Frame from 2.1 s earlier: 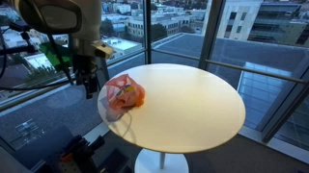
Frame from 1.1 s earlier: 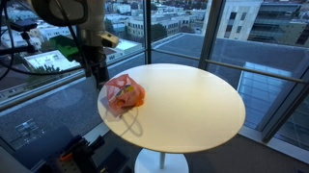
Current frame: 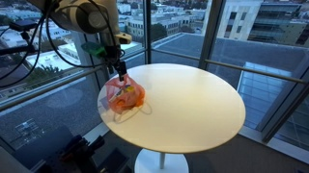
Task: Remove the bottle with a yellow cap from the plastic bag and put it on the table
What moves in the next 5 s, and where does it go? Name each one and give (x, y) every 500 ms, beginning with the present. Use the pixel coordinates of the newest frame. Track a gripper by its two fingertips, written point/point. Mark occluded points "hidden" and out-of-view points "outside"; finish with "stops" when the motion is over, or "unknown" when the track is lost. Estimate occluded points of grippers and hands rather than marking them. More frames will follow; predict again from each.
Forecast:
bottle with yellow cap: (131, 96) (131, 96) (131, 96) (131, 96) (131, 96) (131, 96) (131, 96) (131, 96) (131, 96) (130, 95) (128, 90)
gripper: (122, 81)/(112, 75) (121, 82)/(112, 76) (123, 87)/(114, 80) (123, 92)/(114, 85) (126, 94)/(117, 87) (129, 93)/(120, 86) (132, 93)/(123, 86) (135, 93)/(125, 87) (135, 93)/(127, 89) (133, 92)/(129, 89) (129, 86)/(125, 83)

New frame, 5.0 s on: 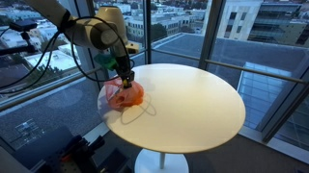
bottle with yellow cap: (128, 90) (130, 83) (132, 75) (136, 79) (142, 89) (148, 99) (150, 113) (152, 118) stops
gripper: (129, 86)/(125, 83) (127, 78)/(122, 75) (131, 71)/(127, 67) (140, 70)/(135, 66) (147, 79)/(142, 74) (150, 95)/(147, 90) (152, 110)/(148, 104) (154, 114)/(151, 109) (155, 114)/(151, 109) (156, 114)/(149, 105) (153, 108)/(143, 98)

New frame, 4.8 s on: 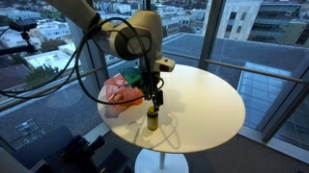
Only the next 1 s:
gripper: (156, 111)/(147, 100) (146, 103)/(135, 94) (135, 95)/(123, 86)

